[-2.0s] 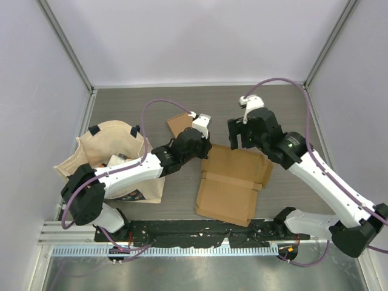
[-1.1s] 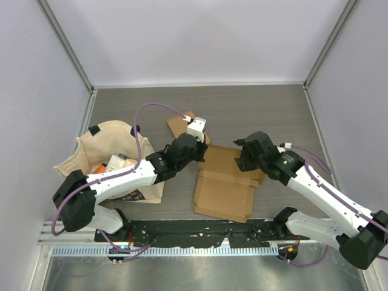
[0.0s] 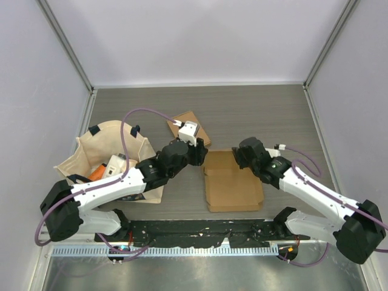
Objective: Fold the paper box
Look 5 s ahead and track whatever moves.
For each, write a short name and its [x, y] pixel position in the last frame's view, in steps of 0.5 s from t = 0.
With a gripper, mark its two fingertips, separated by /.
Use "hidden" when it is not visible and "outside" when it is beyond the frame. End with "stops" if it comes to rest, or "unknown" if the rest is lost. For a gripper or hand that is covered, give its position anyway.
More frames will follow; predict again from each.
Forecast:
unfolded brown cardboard box: [233, 179] [242, 176] [241, 166] [243, 167] [245, 167] [245, 167] [244, 167] stops
robot's left gripper: [198, 146]/[207, 149] [193, 153]/[202, 156] [188, 152]/[196, 154] [197, 155]/[208, 159] [208, 150]/[218, 155] [208, 151]/[219, 155] [211, 167]/[214, 169] [219, 167]/[219, 167] [211, 170]/[211, 170] [210, 170]/[210, 171] [204, 154]/[213, 158]
robot's right gripper: [234, 149]/[234, 150] [238, 147]/[238, 148] [240, 145]/[240, 146] [243, 144]/[243, 144] [242, 143]/[242, 143] [243, 144]/[243, 144] [242, 143]/[242, 143] [242, 143]/[242, 144] [244, 142]/[244, 142] stops

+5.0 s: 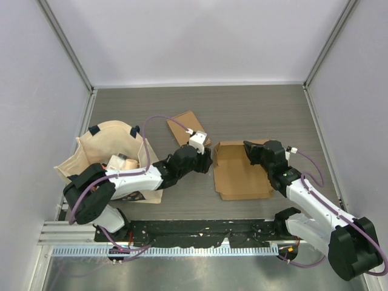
unfolded brown cardboard box: [243, 170] [243, 170] [243, 169] [242, 169] [242, 169] [241, 169] [239, 169] [238, 169] [236, 170] [232, 170] [225, 170]
robot's left gripper: [203, 157]/[212, 161] [214, 155]/[218, 159] [218, 152]/[221, 154] [211, 159]/[216, 162] [211, 153]/[220, 158] [215, 148]/[219, 150] [214, 145]/[215, 145] [209, 147]/[213, 148] [208, 149]/[215, 151] [210, 146]/[211, 146] [200, 148]/[201, 148]
robot's right gripper: [245, 143]/[245, 143] [244, 143]/[244, 143] [245, 143]/[245, 143] [242, 146]/[242, 146] [242, 145]/[242, 146] [241, 145]/[241, 145] [239, 146]/[239, 146] [236, 149]/[236, 150] [236, 149]/[236, 150] [235, 148]/[236, 153] [241, 154]/[253, 159]

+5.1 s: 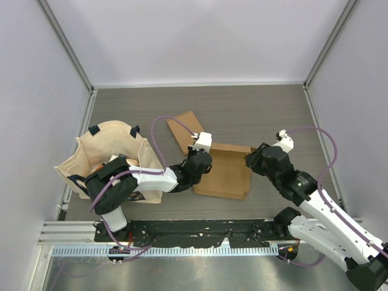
robot's right gripper: [247, 157]/[253, 160] [254, 166]/[254, 167] [256, 159]/[256, 160] [252, 162]/[252, 162] [250, 171]/[250, 171] [251, 163]/[252, 164] [253, 163]/[253, 163] [249, 155]/[249, 155] [241, 155]/[241, 155] [256, 157]/[256, 157] [249, 147]/[249, 147]

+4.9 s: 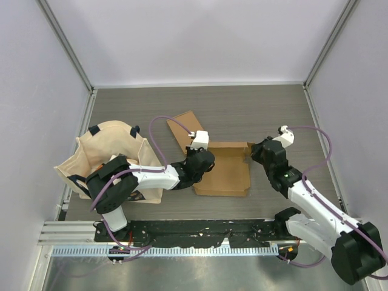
robot's left gripper: [197, 150]/[198, 150] [197, 150]/[198, 150] [197, 150]/[198, 150] [197, 150]/[198, 150] [197, 150]/[198, 150] [197, 150]/[198, 150] [195, 152]/[200, 153] [200, 155]/[204, 156] [240, 177]/[240, 177] [241, 175]/[241, 175] [240, 174]/[241, 174]
robot's right gripper: [254, 146]/[254, 147] [251, 147]/[251, 148] [262, 147]/[269, 150] [259, 145]/[267, 146] [254, 147]/[259, 148] [250, 149]/[250, 149] [249, 151]/[250, 151] [250, 150]/[251, 150] [249, 150]/[249, 150] [248, 150]/[249, 150] [244, 154]/[246, 155]

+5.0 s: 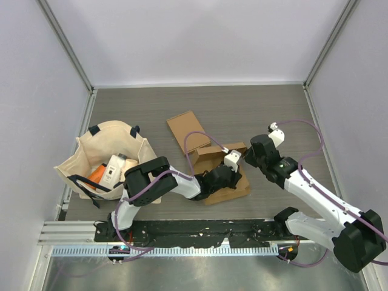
unfolded brown cardboard box: [221, 173] [216, 170] [214, 168] [213, 168] [214, 168] [217, 165] [217, 166] [215, 169] [215, 171] stops
robot's left gripper: [241, 174]/[241, 174] [238, 175]/[239, 175] [218, 158]/[228, 163] [176, 155]/[193, 157] [183, 149]/[196, 151] [192, 145]/[193, 145] [191, 149]/[192, 149] stops
robot's right gripper: [245, 153]/[246, 154] [247, 145]/[263, 150] [254, 143]/[271, 147] [247, 146]/[259, 147] [241, 147]/[253, 147] [238, 148]/[248, 147] [231, 150]/[241, 147] [228, 150]/[241, 148] [244, 139]/[257, 144] [240, 149]/[245, 151] [238, 147]/[244, 151]

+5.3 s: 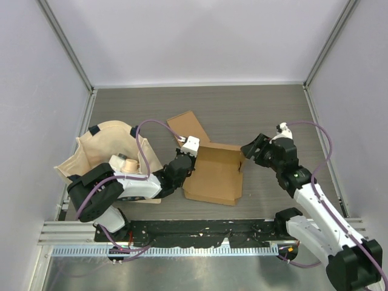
robot's left gripper: [192, 150]/[193, 150] [192, 150]/[193, 150] [192, 150]/[193, 150] [192, 150]/[192, 150] [191, 150]/[192, 150] [192, 151]/[192, 151] [193, 152]/[193, 152] [193, 152]/[193, 152] [193, 152]/[194, 152] [192, 147]/[192, 147] [179, 151]/[195, 153]
robot's right gripper: [243, 148]/[255, 153] [251, 161]/[260, 164] [235, 157]/[244, 156] [236, 152]/[241, 152] [238, 148]/[238, 148] [237, 148]/[238, 148] [234, 151]/[247, 152] [238, 156]/[249, 158] [241, 158]/[242, 158] [238, 157]/[240, 158] [233, 157]/[249, 159]

